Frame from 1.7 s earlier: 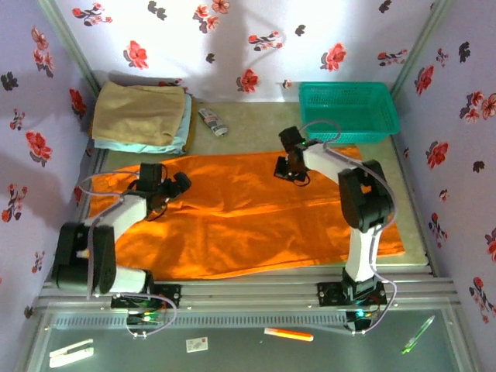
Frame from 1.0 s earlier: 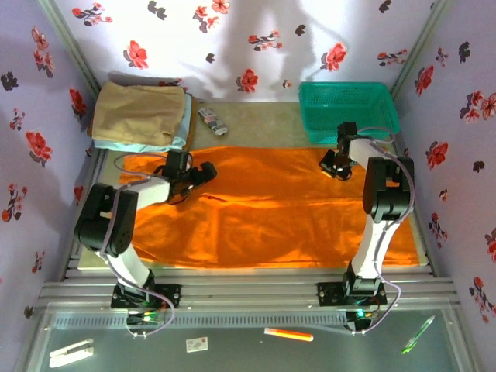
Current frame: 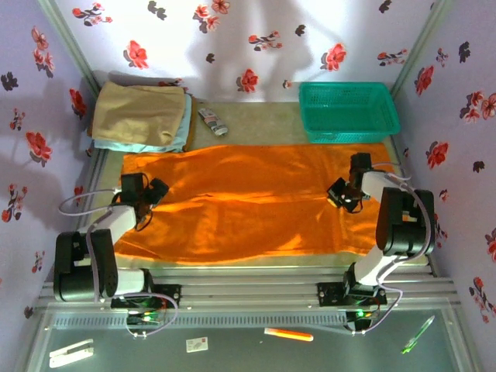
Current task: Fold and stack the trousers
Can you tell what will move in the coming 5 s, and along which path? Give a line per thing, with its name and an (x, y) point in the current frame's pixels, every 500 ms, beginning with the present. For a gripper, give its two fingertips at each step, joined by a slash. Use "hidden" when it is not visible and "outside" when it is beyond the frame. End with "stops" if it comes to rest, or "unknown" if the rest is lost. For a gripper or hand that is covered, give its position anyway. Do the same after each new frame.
orange cloth: (260, 202) (260, 202) (260, 202) (260, 202) (260, 202) (260, 202) (260, 202) (260, 202) (260, 201) (258, 198) (254, 193)
robot's left gripper: (145, 209)/(160, 188) (131, 208)/(146, 184) (113, 262)/(116, 233) (119, 263)/(120, 243) (119, 261)/(121, 249) (115, 235)/(115, 235) (116, 228)/(116, 228) (116, 228)/(116, 228) (116, 227)/(116, 227) (111, 221)/(111, 221) (95, 214)/(95, 214)
robot's right gripper: (331, 201)/(331, 202) (323, 189)/(329, 194) (308, 197)/(314, 201) (309, 200)/(316, 204) (307, 200)/(313, 203) (317, 201)/(325, 206) (356, 227)/(362, 237) (342, 244)/(347, 253) (342, 250)/(342, 250) (345, 237)/(345, 238) (358, 214)/(358, 214)

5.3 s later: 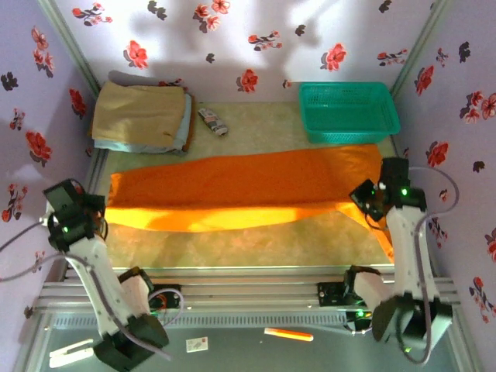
orange cloth: (252, 191) (244, 183) (243, 179) (245, 177) (247, 177) (247, 177) (242, 179) (233, 183) (231, 184) stops
robot's left gripper: (94, 208)/(94, 208) (100, 169)/(100, 169) (107, 166)/(107, 166) (110, 158)/(111, 154) (108, 171)/(117, 151) (134, 219)/(145, 199) (140, 207)/(141, 206) (119, 212)/(119, 212) (121, 212)/(121, 212) (120, 212)/(120, 212) (116, 212)/(116, 212)
robot's right gripper: (356, 201)/(357, 201) (342, 164)/(342, 164) (329, 149)/(329, 149) (327, 148)/(327, 148) (325, 146)/(335, 152) (305, 172)/(316, 179) (309, 172)/(322, 181) (345, 189)/(359, 205) (344, 192)/(348, 202) (354, 173)/(354, 173) (352, 194)/(352, 194)

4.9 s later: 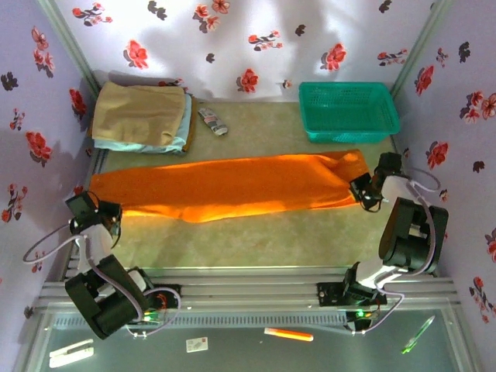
orange cloth: (230, 187) (231, 188) (231, 188) (233, 193) (234, 197) stops
robot's left gripper: (116, 212)/(116, 212) (114, 223)/(117, 201) (141, 197)/(149, 179) (179, 194)/(189, 181) (172, 203)/(181, 189) (172, 203)/(182, 189) (172, 204)/(182, 190) (172, 204)/(182, 191) (172, 204)/(182, 191) (172, 205)/(183, 191) (173, 193)/(186, 179)
robot's right gripper: (352, 193)/(352, 193) (343, 194)/(348, 204) (347, 171)/(353, 182) (305, 179)/(312, 186) (333, 179)/(342, 189) (360, 174)/(373, 184) (359, 171)/(371, 180) (350, 174)/(354, 176) (361, 171)/(361, 171) (360, 164)/(371, 170) (299, 168)/(311, 172)

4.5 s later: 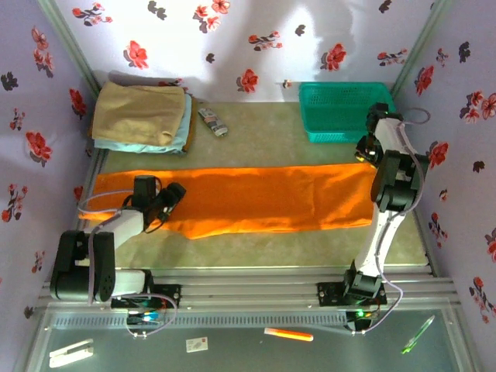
orange cloth: (236, 200) (236, 200) (236, 200) (236, 200) (236, 200) (231, 199) (217, 200) (215, 200) (217, 201) (216, 199) (203, 198)
robot's left gripper: (172, 205)/(182, 191) (171, 202)/(183, 187) (199, 166)/(211, 156) (208, 163)/(219, 153) (211, 166)/(224, 157) (198, 199)/(210, 188) (178, 201)/(192, 189) (174, 200)/(189, 187) (171, 204)/(186, 190) (177, 197)/(193, 185) (159, 198)/(177, 184)
robot's right gripper: (363, 161)/(372, 166) (324, 164)/(336, 169) (264, 160)/(273, 163) (274, 158)/(283, 162) (312, 164)/(325, 170) (304, 191)/(315, 197) (332, 172)/(350, 181) (346, 192)/(361, 199) (353, 196)/(353, 196) (362, 172)/(363, 173) (258, 174)/(259, 174)

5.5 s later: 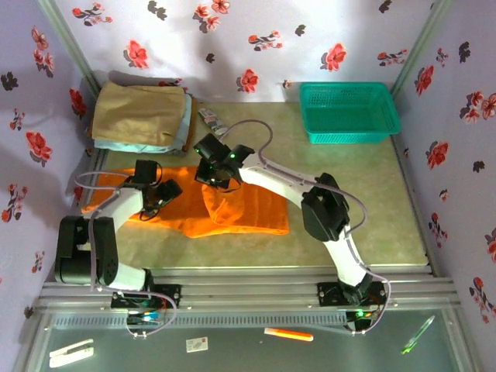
orange cloth: (193, 200) (192, 201) (191, 201) (192, 201) (193, 200) (191, 201) (201, 200) (254, 195) (276, 192) (254, 192) (243, 192)
robot's left gripper: (157, 206)/(175, 192) (145, 200)/(163, 183) (186, 184)/(189, 183) (195, 203)/(195, 203) (196, 203)/(197, 202) (194, 204)/(195, 203) (184, 209)/(196, 203) (158, 199)/(177, 186) (171, 212)/(177, 208) stops
robot's right gripper: (203, 181)/(204, 181) (187, 177)/(203, 182) (272, 185)/(277, 187) (282, 197)/(290, 200) (282, 209)/(291, 214) (276, 209)/(282, 213) (288, 208)/(288, 208) (347, 182)/(348, 183) (325, 153)/(325, 153) (249, 160)/(250, 160) (201, 178)/(202, 178)

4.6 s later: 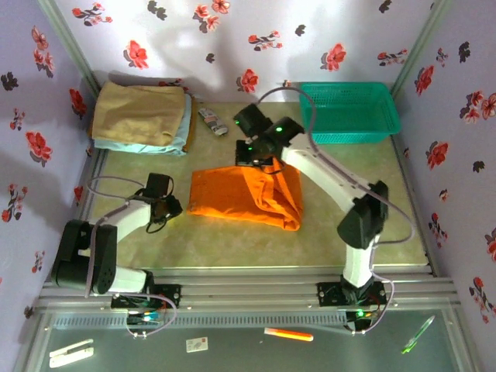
orange cloth: (250, 192) (241, 191) (233, 191) (233, 191) (227, 201) (226, 204) (225, 205) (230, 203) (233, 204) stops
robot's left gripper: (173, 213)/(178, 210) (173, 212)/(178, 210) (172, 213)/(176, 209) (153, 202)/(161, 193) (154, 196)/(163, 188) (182, 192)/(190, 185) (187, 216)/(195, 210) (185, 223)/(194, 216) (184, 211)/(193, 206) (219, 228)/(219, 228) (207, 223)/(213, 221)
robot's right gripper: (244, 162)/(245, 162) (200, 180)/(201, 180) (179, 191)/(193, 192) (211, 161)/(211, 161) (206, 221)/(207, 221) (213, 208)/(216, 208) (249, 223)/(250, 224) (256, 212)/(259, 213) (267, 195)/(271, 197) (260, 171)/(260, 172) (264, 171)/(265, 172)

